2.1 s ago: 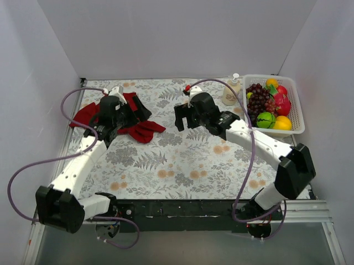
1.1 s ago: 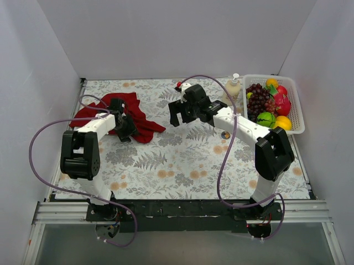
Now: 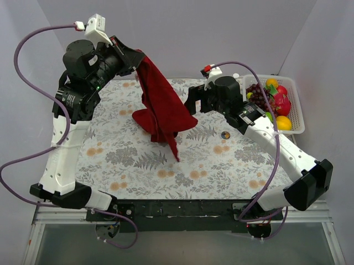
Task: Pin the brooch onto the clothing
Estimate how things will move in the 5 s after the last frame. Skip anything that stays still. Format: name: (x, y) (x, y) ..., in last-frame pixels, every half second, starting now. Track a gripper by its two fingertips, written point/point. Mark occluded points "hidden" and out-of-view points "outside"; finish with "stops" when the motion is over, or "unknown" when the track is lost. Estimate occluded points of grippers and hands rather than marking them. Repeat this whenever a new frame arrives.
red T-shirt: (161, 109) (146, 114) (131, 125) (129, 127) (129, 127) (130, 126) (147, 120) (168, 122) (163, 137) (162, 142) (161, 142)
robot's left gripper: (142, 53)/(143, 53) (108, 67)/(109, 67) (85, 108)/(97, 99) (102, 118)/(117, 106) (107, 117)/(122, 104) (108, 116)/(122, 103) (108, 116)/(122, 103) (107, 115)/(122, 103) (103, 120)/(118, 107) (110, 137)/(125, 124) (113, 154)/(130, 143)
robot's right gripper: (185, 104)/(202, 98) (183, 111)/(199, 105) (176, 125)/(190, 119) (166, 137)/(176, 133) (161, 140)/(169, 137) (164, 128)/(164, 128) (168, 71)/(168, 71) (165, 69)/(165, 69) (119, 156)/(126, 143) (157, 122)/(169, 113) (191, 133)/(204, 130)

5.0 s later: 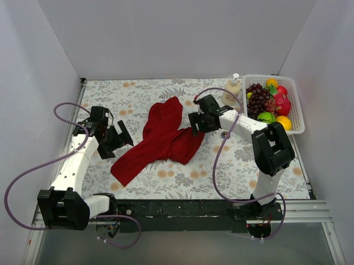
red T-shirt: (161, 142) (161, 142) (166, 139) (176, 131) (176, 132) (176, 132) (176, 131) (178, 127) (174, 98) (172, 89) (151, 111)
robot's left gripper: (115, 155)/(132, 145) (118, 162)/(137, 152) (121, 166)/(140, 158) (130, 169)/(150, 165) (150, 174)/(167, 174) (157, 179)/(166, 179) (159, 182)/(159, 181) (155, 147)/(155, 146) (138, 65)/(139, 65) (101, 32)/(102, 32) (84, 27)/(85, 26)
robot's right gripper: (193, 135)/(205, 131) (197, 135)/(202, 135) (198, 119)/(198, 119) (217, 105)/(217, 105) (216, 108)/(216, 108) (216, 110)/(216, 110) (216, 109)/(216, 109) (212, 95)/(212, 95) (221, 51)/(221, 51) (240, 34)/(240, 34) (249, 35)/(249, 35)

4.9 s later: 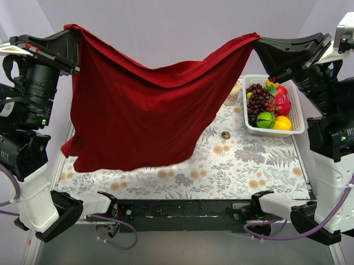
red T-shirt: (145, 107) (169, 124) (161, 75) (157, 74) (156, 95) (152, 74) (150, 56) (156, 75) (156, 98) (153, 87) (155, 54)
robot's left gripper: (76, 26)/(77, 26) (110, 36)/(111, 36) (89, 19)/(90, 19) (61, 41)/(62, 41) (72, 46)/(73, 45) (76, 28)/(76, 28) (73, 6)/(74, 6) (51, 13)/(52, 13) (65, 22)/(66, 22) (88, 27)/(89, 27) outside
robot's right gripper: (251, 36)/(251, 36) (221, 34)/(221, 34) (223, 21)/(223, 21) (247, 27)/(247, 27) (235, 32)/(235, 32) (214, 20)/(214, 20) (221, 7)/(221, 7) (268, 6)/(268, 6) (248, 23)/(248, 23) (218, 19)/(218, 19) outside

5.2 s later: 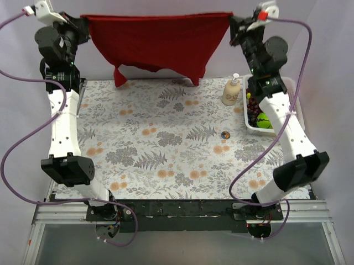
red T-shirt: (158, 43) (160, 93) (160, 109) (161, 118) (162, 125) (163, 131) (163, 136) (163, 140) stops
robot's left gripper: (84, 18)/(85, 18) (107, 91)/(108, 91) (113, 125)/(113, 125) (111, 145)/(111, 145) (111, 156)/(112, 156) (110, 168)/(111, 168) (110, 175)/(110, 174) (101, 178)/(115, 160) (107, 161)/(120, 145) (123, 156)/(141, 148) (123, 166)/(141, 160)
robot's right gripper: (231, 16)/(231, 16) (219, 107)/(219, 107) (214, 141)/(214, 141) (211, 158)/(211, 158) (214, 173)/(214, 173) (215, 181)/(215, 181) (215, 187)/(215, 187) (209, 186)/(221, 182) (198, 166)/(211, 162) (192, 167)/(205, 162) (192, 171)/(206, 166)

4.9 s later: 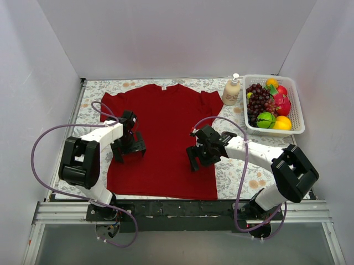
robot's left gripper: (124, 163)/(142, 156) (124, 169)/(142, 162) (124, 172)/(142, 164) (124, 175)/(142, 168) (124, 144)/(143, 137) (143, 113)/(160, 106) (165, 116)/(180, 109) (185, 124)/(200, 117) (193, 128)/(207, 121) (193, 129)/(207, 122) (192, 132)/(205, 125)
robot's right gripper: (192, 171)/(206, 165) (195, 174)/(208, 168) (195, 174)/(209, 169) (197, 174)/(211, 169) (197, 162)/(213, 158) (210, 137)/(226, 136) (219, 131)/(234, 131) (222, 135)/(232, 135) (223, 134)/(230, 134) (221, 133)/(225, 133) (222, 131)/(222, 131)

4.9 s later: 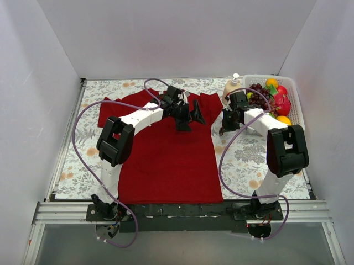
round blue and orange brooch: (221, 131) (220, 129) (205, 117) (201, 118) (200, 115) (198, 114) (197, 114) (197, 115) (197, 117) stops
robot's left gripper: (192, 131)/(206, 124) (190, 131)/(204, 125) (193, 124)/(202, 120) (199, 120)/(202, 119) (199, 118)/(200, 118) (196, 115)/(197, 115) (196, 116)/(196, 116) (196, 117)/(196, 117) (193, 118)/(198, 118) (182, 107)/(194, 107) (162, 105)/(176, 101)
robot's right gripper: (222, 131)/(222, 131) (220, 128)/(220, 128) (206, 117)/(206, 117) (201, 118)/(201, 118) (199, 117)/(202, 115) (199, 113)/(204, 109) (200, 112)/(201, 111) (200, 114)/(200, 114) (199, 115)/(199, 115) stops

